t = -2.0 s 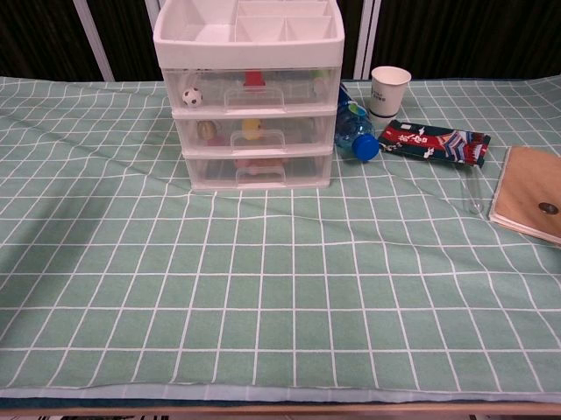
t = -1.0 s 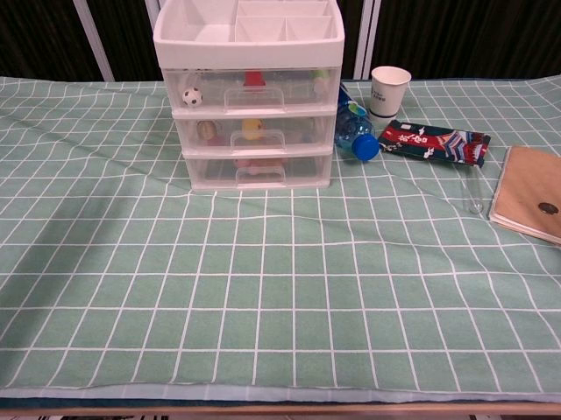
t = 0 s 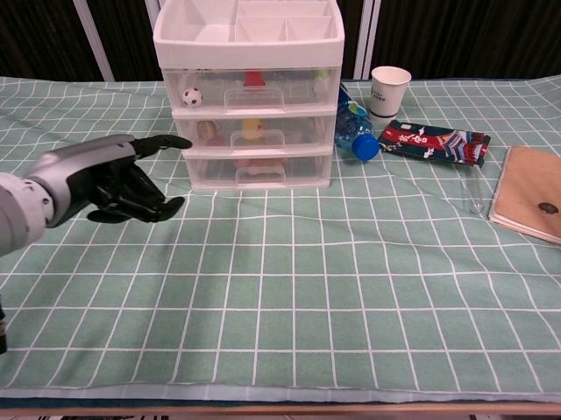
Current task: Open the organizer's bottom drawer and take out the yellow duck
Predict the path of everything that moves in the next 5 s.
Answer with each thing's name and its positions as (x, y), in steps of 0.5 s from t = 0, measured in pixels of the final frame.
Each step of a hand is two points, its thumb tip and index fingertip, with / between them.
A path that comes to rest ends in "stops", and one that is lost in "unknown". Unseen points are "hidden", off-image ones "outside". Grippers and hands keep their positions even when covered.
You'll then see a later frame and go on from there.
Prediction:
yellow toy duck: (252, 129) (252, 129) (252, 129) (252, 129) (255, 129) (258, 135) (260, 142) stops
clear plastic drawer: (256, 128) (256, 128) (256, 128) (256, 128) (259, 128) (262, 133) (264, 140) stops
gold bell with red string: (206, 130) (206, 130) (206, 130) (206, 130) (208, 132) (209, 140) (209, 146) (209, 146) hidden (209, 146) (208, 149)
black and silver robot hand: (183, 199)/(191, 144) (253, 191)/(247, 150) (284, 180)/(271, 145) (290, 176)/(279, 144) (295, 174)/(285, 146) (293, 181)/(291, 157) (286, 194)/(294, 173) (268, 193)/(282, 163) (254, 154)/(273, 115) (227, 152)/(248, 116) (207, 168)/(225, 145)

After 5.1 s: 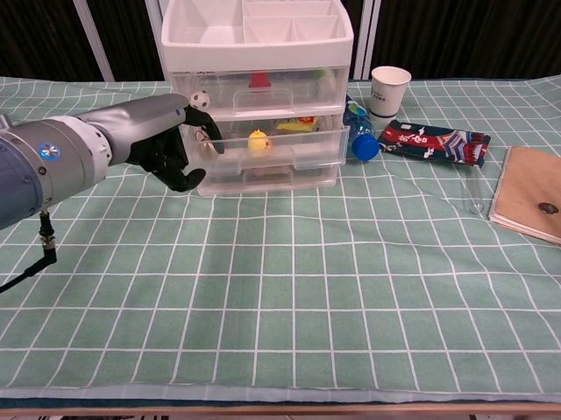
yellow toy duck: (259, 144) (259, 161) (254, 178) (252, 184) (252, 185) (252, 185) (252, 185) (252, 185) (252, 186) (256, 166) (216, 128)
clear plastic drawer: (264, 143) (264, 159) (260, 173) (258, 179) stops
gold bell with red string: (208, 150) (204, 167) (198, 182) (196, 188) stops
yellow candy packet: (297, 123) (301, 138) (300, 153) (299, 159) stops
black and silver robot hand: (203, 171)/(221, 152) (198, 185)/(214, 173) (187, 203)/(206, 192) (184, 215)/(205, 186) (206, 193)/(233, 149) (224, 176)/(256, 138) (228, 178)/(266, 151) (233, 191)/(266, 168) (238, 194)/(262, 179) (242, 173)/(265, 158) (202, 136)/(225, 117)

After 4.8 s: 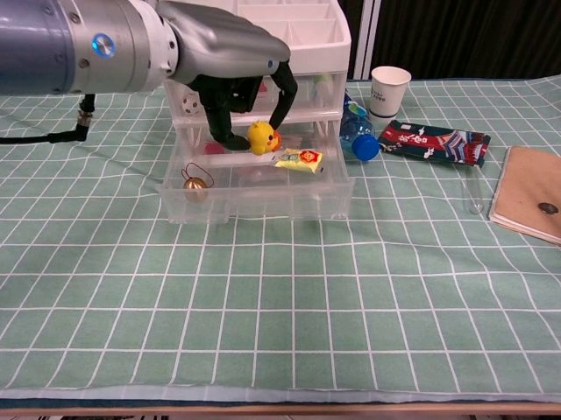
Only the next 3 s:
yellow toy duck: (263, 137) (146, 113) (74, 153) (94, 204) (96, 225) stops
black and silver robot hand: (248, 145)/(272, 128) (133, 123)/(156, 101) (62, 163)/(82, 143) (83, 213)/(99, 194) (85, 230)/(101, 203) (76, 217)/(107, 169) outside

